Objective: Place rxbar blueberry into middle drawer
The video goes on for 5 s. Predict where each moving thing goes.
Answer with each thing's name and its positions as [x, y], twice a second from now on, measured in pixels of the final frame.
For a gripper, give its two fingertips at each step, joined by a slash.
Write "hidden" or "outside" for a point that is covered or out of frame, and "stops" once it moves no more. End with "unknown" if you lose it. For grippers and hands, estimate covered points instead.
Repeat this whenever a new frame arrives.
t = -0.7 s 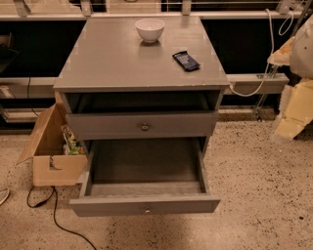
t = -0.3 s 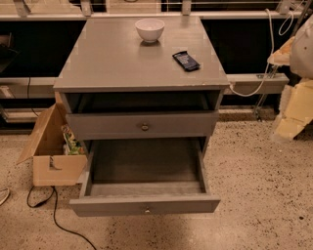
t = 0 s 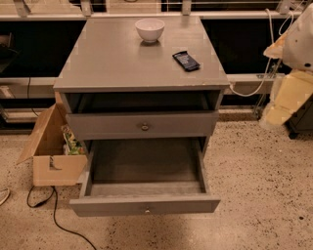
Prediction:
dark blue rxbar blueberry: [186, 61] [186, 61] [186, 61] [186, 61] [186, 61] [186, 61] [186, 61] [186, 61] [186, 61] [188, 59] [193, 52]
robot gripper with yellow fingers: [265, 125]/[264, 53] [245, 91]/[264, 37] [229, 75]/[259, 31] [214, 67]/[248, 30] [195, 58]/[232, 30] [180, 59]/[216, 34] [168, 62]/[205, 40] [162, 66]/[198, 45] [163, 66]/[195, 50] [168, 62]/[194, 52] [179, 51]/[197, 46]

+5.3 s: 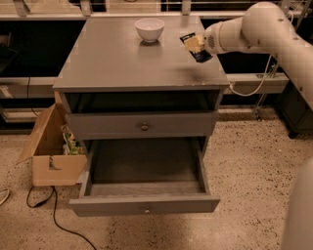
dark blue rxbar blueberry: [196, 48] [197, 45] [195, 44] [179, 70] [163, 96] [152, 114] [151, 117] [144, 142] [135, 168] [133, 172] [131, 175]
robot gripper with yellow fingers: [185, 44]/[199, 41] [187, 42]/[198, 38] [184, 41]/[196, 37] [168, 68]/[178, 62] [151, 96]/[160, 87] [140, 115]/[148, 104] [139, 118]/[147, 106] [133, 144]/[140, 133] [124, 170]/[132, 162] [123, 173]/[131, 165] [121, 175]/[129, 168]

